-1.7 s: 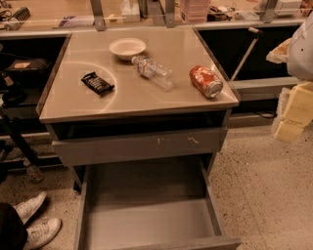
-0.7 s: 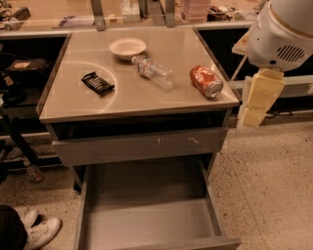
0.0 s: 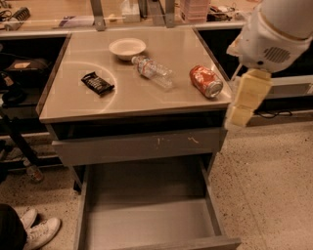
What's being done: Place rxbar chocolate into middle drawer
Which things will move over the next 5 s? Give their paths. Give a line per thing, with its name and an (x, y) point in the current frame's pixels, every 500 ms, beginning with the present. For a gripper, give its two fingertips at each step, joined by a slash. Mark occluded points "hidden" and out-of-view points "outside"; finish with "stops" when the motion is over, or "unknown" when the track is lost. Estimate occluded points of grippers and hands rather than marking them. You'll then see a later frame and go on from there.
robot gripper with yellow fingers: (234, 129)/(228, 52) (182, 106)/(186, 40) (156, 99)/(165, 38) (140, 97)/(152, 39) (119, 87)/(133, 35) (109, 80)/(124, 32) (106, 77)/(122, 32) (97, 83)/(115, 42) (92, 87)/(110, 48) (90, 89)/(108, 52) (88, 93)/(106, 58)

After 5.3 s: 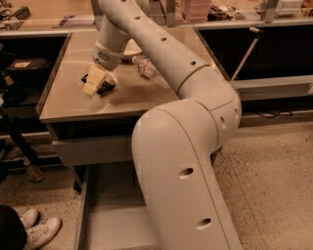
black rxbar chocolate bar: (98, 83) (98, 83) (97, 84) (97, 85) (96, 85) (96, 85) (96, 85) (102, 84) (113, 78) (114, 90) (115, 88)
robot gripper with yellow fingers: (87, 97)/(105, 64) (86, 99)/(103, 69) (90, 96)/(101, 74) (93, 93)/(99, 79) (93, 93)/(98, 81) (93, 93)/(98, 81) (92, 93)/(97, 81) (98, 92)/(103, 79) (110, 86)/(115, 74) (111, 98)/(116, 86) (112, 97)/(117, 84)

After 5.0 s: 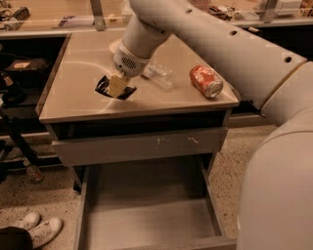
black rxbar chocolate bar: (115, 88) (129, 98) (148, 126) (150, 143) (150, 156) (149, 179) (146, 194) (145, 197) (141, 205) (138, 213) (136, 215)
robot gripper with yellow fingers: (112, 97)/(117, 84) (124, 107)/(130, 93) (141, 136)/(147, 122) (143, 153)/(149, 139) (143, 165)/(149, 152) (142, 187)/(148, 175) (139, 201)/(145, 190) (138, 203)/(144, 193) (135, 210)/(140, 201) (132, 217)/(137, 209) (131, 220)/(135, 211)

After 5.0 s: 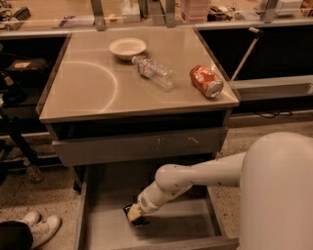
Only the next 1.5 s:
black rxbar chocolate bar: (136, 215) (137, 212) (137, 208) (135, 210)
robot gripper with yellow fingers: (131, 220)/(135, 211) (132, 216)/(137, 208) (132, 212)/(137, 204) (128, 214)/(139, 202)

